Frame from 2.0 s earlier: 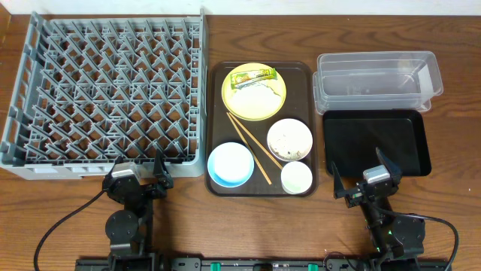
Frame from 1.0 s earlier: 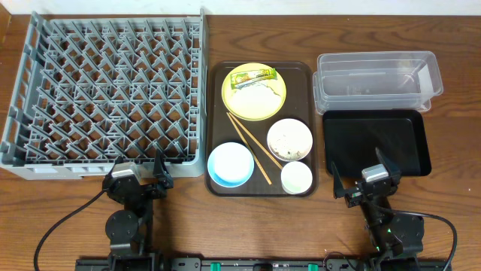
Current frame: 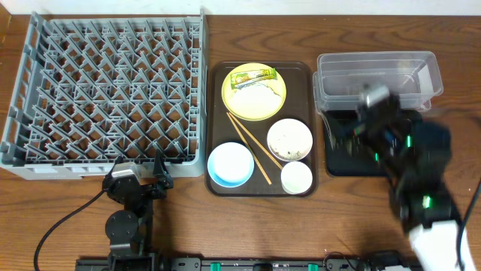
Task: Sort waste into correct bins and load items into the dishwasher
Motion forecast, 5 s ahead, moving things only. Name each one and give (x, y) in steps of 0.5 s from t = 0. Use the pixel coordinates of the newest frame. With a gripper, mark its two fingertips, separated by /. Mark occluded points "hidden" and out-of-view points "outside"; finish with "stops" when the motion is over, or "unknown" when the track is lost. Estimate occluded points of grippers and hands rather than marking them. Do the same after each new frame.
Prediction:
green snack wrapper: (253, 77) (253, 77) (253, 77) (253, 77) (256, 73) (286, 62) (368, 60) (371, 91) (370, 101) stops
crumpled white napkin: (256, 95) (256, 95) (256, 95) (256, 95) (258, 91) (284, 76) (352, 62) (358, 80) (355, 84) stops
robot's right gripper: (322, 100)/(361, 79) (281, 47)/(308, 30) (244, 96)/(259, 72) (240, 99)/(252, 75) (249, 93)/(249, 93) (270, 50)/(270, 50) (379, 55)/(379, 55) (380, 74)/(383, 89) (373, 48)/(390, 80) (310, 49)/(345, 52) (271, 93)/(303, 89)

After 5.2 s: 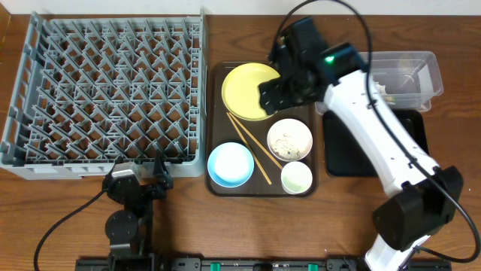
pale pink bowl: (289, 139) (289, 139) (289, 139) (288, 138) (288, 133) (312, 122) (331, 127) (339, 136) (349, 133) (360, 127) (370, 122)
rice and food scraps: (289, 145) (289, 145) (289, 145) (288, 143) (288, 139) (313, 127) (334, 132) (346, 145) (361, 148) (367, 149) (374, 149)
robot's right gripper: (257, 102)/(287, 95) (250, 125)/(272, 118) (251, 141)/(270, 135) (259, 147)/(264, 145) (264, 143)/(264, 143) (281, 119)/(281, 119) (319, 125)/(319, 125) (324, 139)/(324, 139) (348, 131)/(348, 131) (374, 123)/(374, 123) (379, 117)/(379, 117)

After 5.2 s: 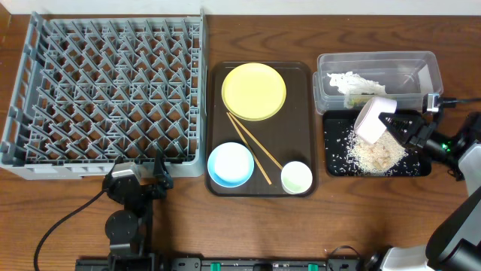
pale pink bowl: (374, 120) (374, 123) (373, 121) (366, 113) (341, 99) (299, 90) (293, 117) (291, 132) stops
robot's right gripper: (379, 116)/(379, 116) (379, 117)/(379, 117) (376, 114)/(376, 114) (366, 105)/(366, 105) (339, 95)/(339, 95) (279, 86)/(279, 86) (271, 126)/(271, 126) (264, 139)/(268, 137) (262, 121)/(278, 118) (278, 135)/(294, 131) (282, 135)/(299, 131)

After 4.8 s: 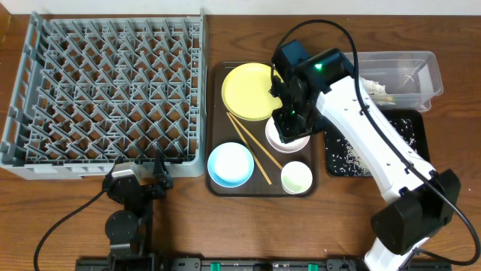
white cup: (296, 178) (296, 178) (296, 178) (296, 178) (296, 178) (296, 178) (296, 178) (295, 178) (290, 163) (280, 99) (258, 97)
robot's left gripper: (120, 152)/(155, 148) (127, 153)/(161, 150) (124, 135)/(160, 132) (116, 110)/(156, 107) (119, 115)/(157, 110) (119, 115)/(157, 110) (119, 117)/(158, 111) (121, 119)/(159, 113) (136, 119)/(171, 113) (201, 103)/(216, 105) (216, 106)/(217, 108)
robot's right gripper: (280, 136)/(295, 132) (293, 129)/(308, 126) (293, 131)/(307, 128) (296, 135)/(309, 133) (299, 160)/(314, 158) (295, 177)/(310, 174) (296, 181)/(307, 180) (299, 180)/(304, 179) (298, 172)/(298, 172) (285, 86)/(285, 86) (260, 89)/(260, 89)

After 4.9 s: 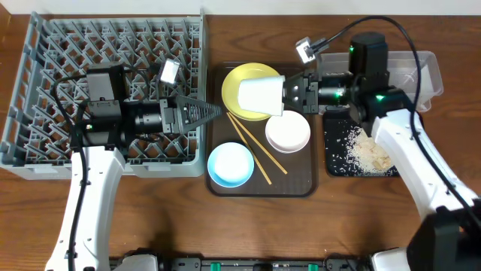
white cup: (262, 96) (246, 101) (231, 107) (222, 111) (225, 112) (222, 112) (183, 107) (171, 121) (177, 142) (179, 143) (181, 147)
robot's left gripper: (216, 106)/(218, 107) (217, 106)/(217, 108) (216, 106)/(217, 108) (221, 107)/(224, 110) (221, 106)/(223, 108) (219, 103)/(222, 106) (170, 106)/(186, 100) (155, 117)/(178, 113) (165, 135)/(186, 132) (165, 137)/(191, 134) (160, 126)/(191, 121)
robot's right gripper: (266, 87)/(266, 87) (241, 92)/(241, 92) (225, 100)/(225, 100) (221, 101)/(221, 101) (221, 102)/(220, 100) (231, 98)/(230, 90) (267, 93)/(279, 97) (290, 94)/(322, 86) (292, 98)/(326, 88) (293, 99)/(326, 90) (288, 102)/(317, 94)

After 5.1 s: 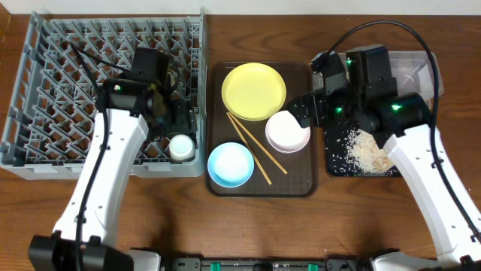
pale pink bowl: (288, 132) (288, 132) (288, 132) (288, 132) (281, 121) (265, 94) (224, 52) (172, 14) (163, 15) stops
robot's left gripper: (164, 122)/(195, 118) (228, 114)/(257, 116) (255, 125)/(281, 130) (261, 133)/(280, 134) (271, 137)/(273, 137) (265, 111)/(266, 111) (201, 35)/(202, 36) (169, 6)/(170, 6) (147, 7)/(148, 7) (151, 15)/(152, 15) (150, 17)/(151, 17)
robot's right gripper: (289, 100)/(319, 93) (364, 72)/(405, 74) (363, 83)/(404, 88) (363, 86)/(403, 91) stops

